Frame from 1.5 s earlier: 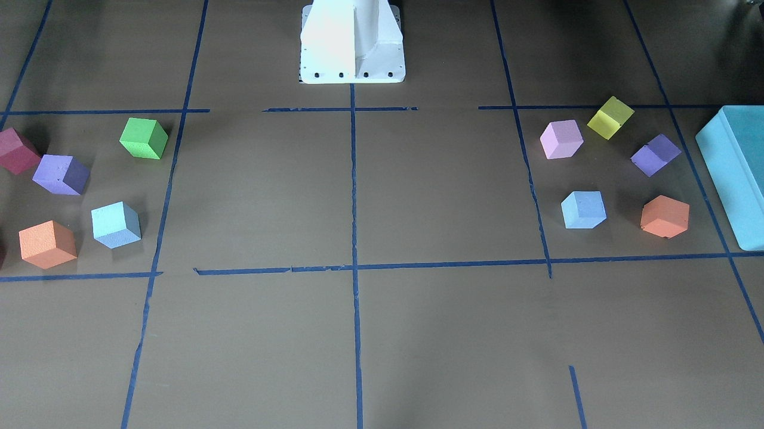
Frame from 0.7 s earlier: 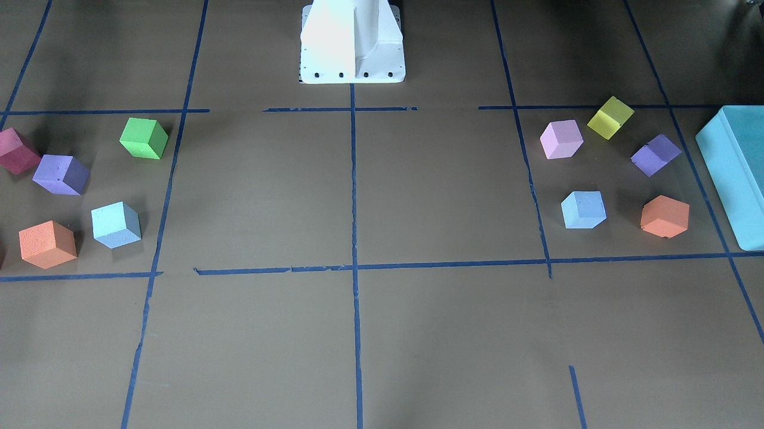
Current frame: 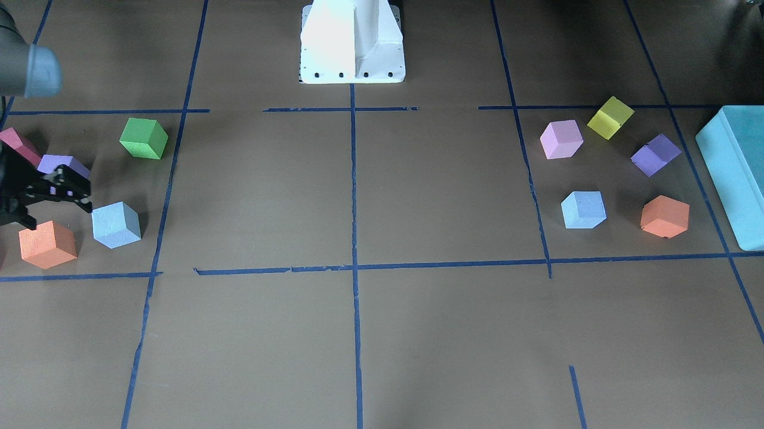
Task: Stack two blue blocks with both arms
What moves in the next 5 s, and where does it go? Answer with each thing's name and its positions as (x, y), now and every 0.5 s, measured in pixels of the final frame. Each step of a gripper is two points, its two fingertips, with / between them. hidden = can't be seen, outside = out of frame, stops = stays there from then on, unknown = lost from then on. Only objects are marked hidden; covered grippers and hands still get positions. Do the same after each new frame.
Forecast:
light blue block: (116, 225) (116, 225) (116, 225) (169, 227) (238, 230) (308, 232) (343, 225) (365, 220) (358, 223) stops
robot's right gripper: (90, 210)/(38, 226) (125, 216)/(77, 230) (131, 216)/(85, 229) (133, 220)/(101, 229) (185, 226)/(158, 232) (317, 229)/(289, 229) (385, 218)/(358, 216) (378, 219)/(353, 218) (377, 220)/(342, 219) (380, 212)/(334, 211) (285, 216)/(232, 220)

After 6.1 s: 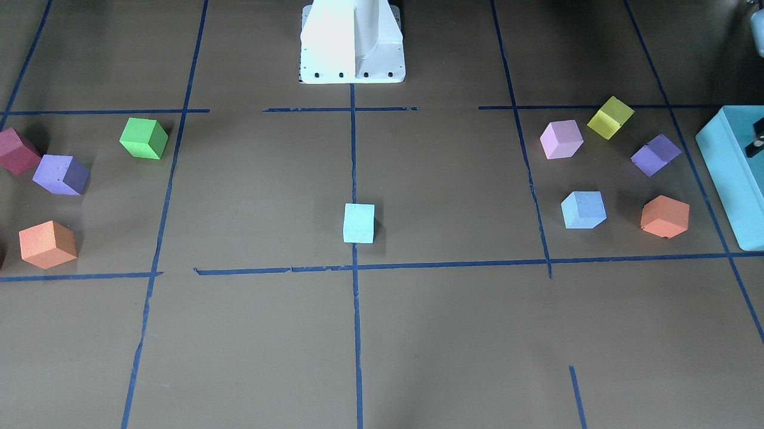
light blue block: (584, 210) (584, 210) (584, 210) (584, 210) (584, 210) (555, 216) (517, 221) (462, 217) (408, 213) (357, 210) (357, 210)
robot's left gripper: outside/(747, 156) (694, 191)/(652, 179) (628, 208)/(588, 200) (611, 207)/(573, 202) (600, 208)/(563, 205) (580, 212)/(558, 210) (516, 220)/(493, 218) (410, 205)/(385, 203) (369, 208)/(344, 207) stops

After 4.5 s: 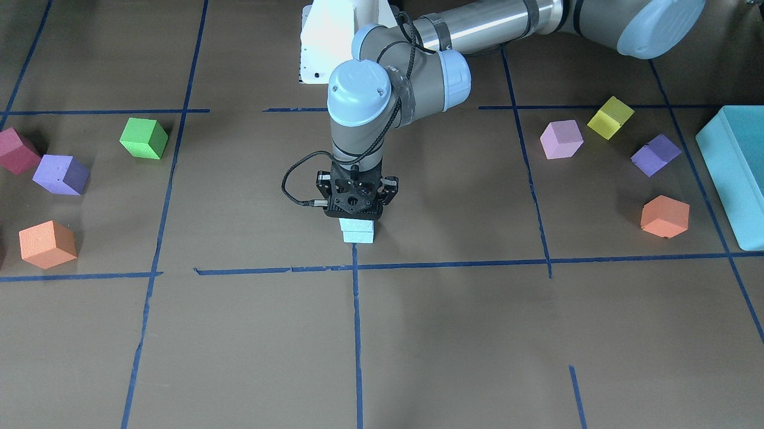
robot's left gripper: (368, 210)/(343, 208) (369, 209)/(341, 207) (379, 208)/(334, 205) (428, 195)/(380, 190) (604, 194)/(555, 181) outside/(723, 150) outside/(760, 135) outside stops

